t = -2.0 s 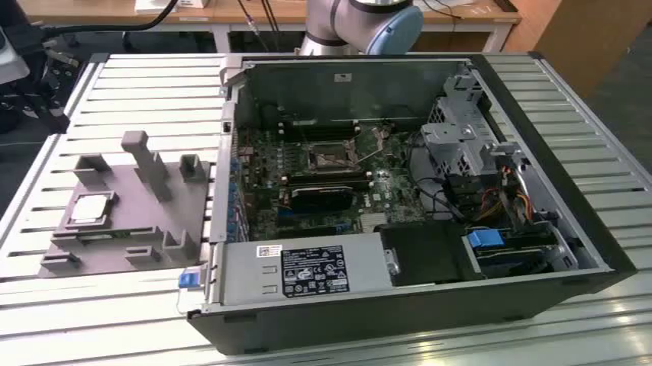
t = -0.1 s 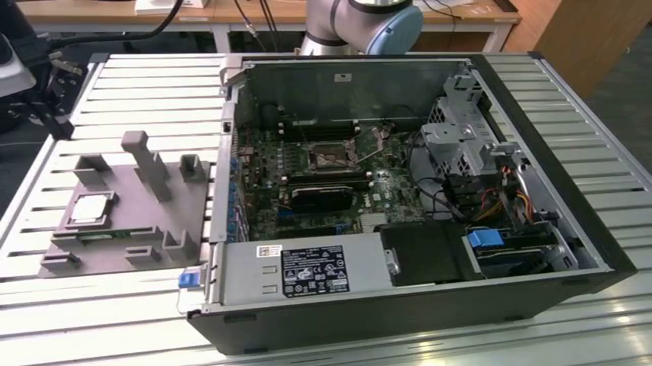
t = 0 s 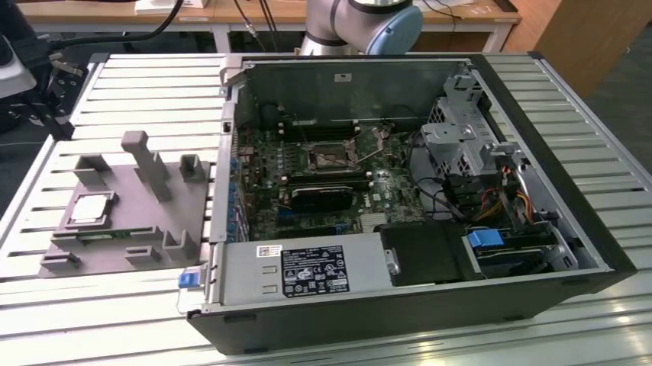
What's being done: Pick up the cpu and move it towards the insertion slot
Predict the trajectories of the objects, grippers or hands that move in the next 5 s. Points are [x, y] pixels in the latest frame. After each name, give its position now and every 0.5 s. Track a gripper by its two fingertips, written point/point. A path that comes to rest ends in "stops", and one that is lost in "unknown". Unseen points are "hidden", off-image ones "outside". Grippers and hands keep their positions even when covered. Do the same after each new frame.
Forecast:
gripper: [68, 135]/[68, 135] [69, 139]/[69, 139] [70, 142]/[70, 142] [72, 146]/[71, 146] [73, 149]/[73, 149] [74, 152]/[74, 152] [73, 155]/[73, 155] [72, 159]/[72, 159] [73, 162]/[73, 162] [73, 165]/[73, 165] [73, 168]/[73, 168]

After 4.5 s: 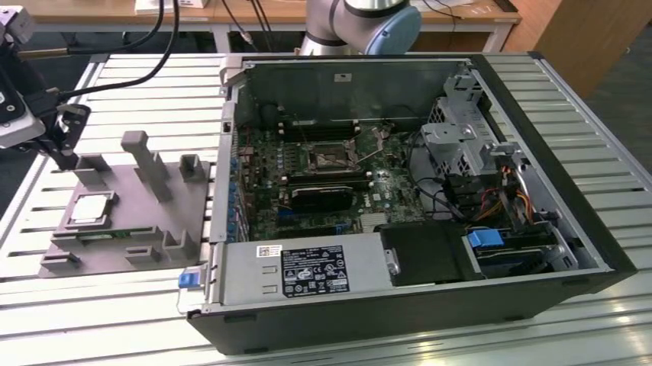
gripper: [73, 165]/[73, 165] [73, 168]/[73, 168] [73, 170]/[73, 170] [73, 173]/[73, 173] [73, 176]/[73, 176] [73, 179]/[72, 179] [75, 183]/[75, 183] [77, 188]/[77, 188] [78, 192]/[78, 192] [80, 196]/[80, 196] [82, 201]/[82, 201]

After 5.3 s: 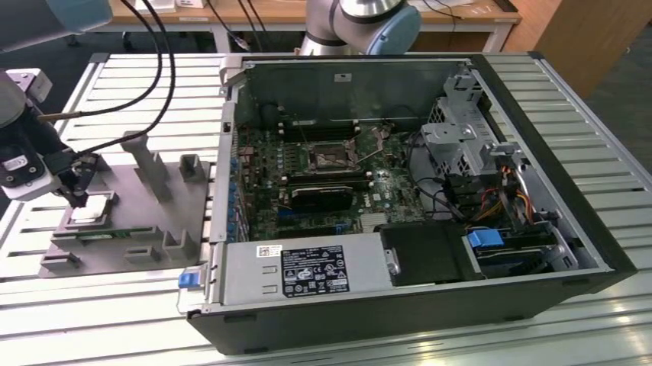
gripper: [84, 203]/[84, 203] [87, 205]/[87, 205] [89, 208]/[89, 208] [89, 208]/[89, 208] [92, 208]/[87, 209] [99, 207]/[80, 209] [105, 206]/[72, 209] [107, 205]/[70, 209] stops

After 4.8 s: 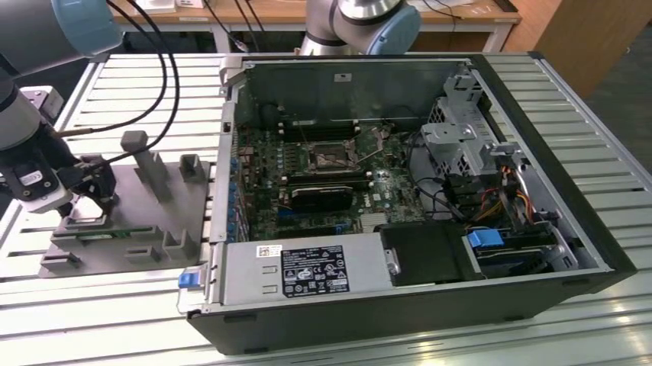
silver square CPU: [90, 208] [90, 208] [90, 208] [90, 208] [88, 208] [85, 205] [79, 200] [74, 195] [70, 190] [65, 185] [60, 180]
gripper: [109, 208]/[72, 212] [110, 209]/[73, 213] [109, 209]/[73, 213] [107, 210]/[77, 213] [106, 210]/[77, 212] [104, 207]/[74, 209] [101, 203]/[70, 206] [97, 199]/[66, 202] [93, 193]/[61, 196] [88, 187]/[55, 190] [83, 181]/[50, 184]

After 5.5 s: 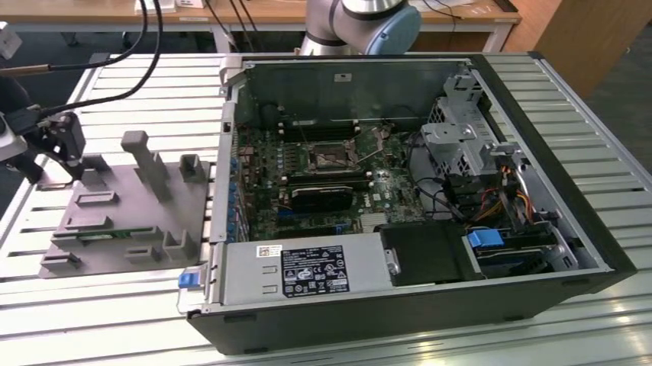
silver square CPU: [55, 174] [50, 169] [46, 164] [41, 159] [37, 155] [32, 149] [27, 144] [22, 138] [17, 132] [12, 125] [6, 117]
gripper: [79, 175]/[44, 178] [74, 169]/[39, 173] [71, 165]/[35, 168] [67, 160]/[30, 163] [63, 155]/[26, 158] [59, 150]/[21, 153] [55, 145]/[17, 148] [51, 139]/[12, 143] [46, 133]/[6, 136] [40, 125]/outside [34, 117]/outside

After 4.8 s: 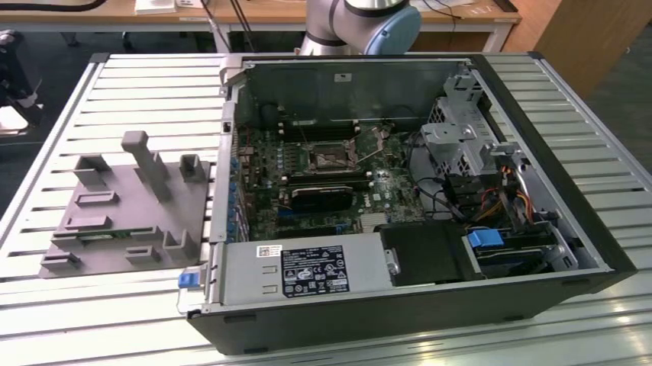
silver square CPU: [8, 120] [4, 112] [1, 104] [0, 97] [0, 96] [1, 95] [2, 95] [11, 95] [21, 94] [31, 94] [43, 93]
gripper: [36, 120]/outside [30, 112]/outside [22, 103]/outside [16, 95]/outside [16, 95]/outside [21, 95]/outside [30, 94]/outside [41, 94]/outside [50, 94]/[6, 98] [62, 93]/[18, 97] [74, 93]/[31, 97]

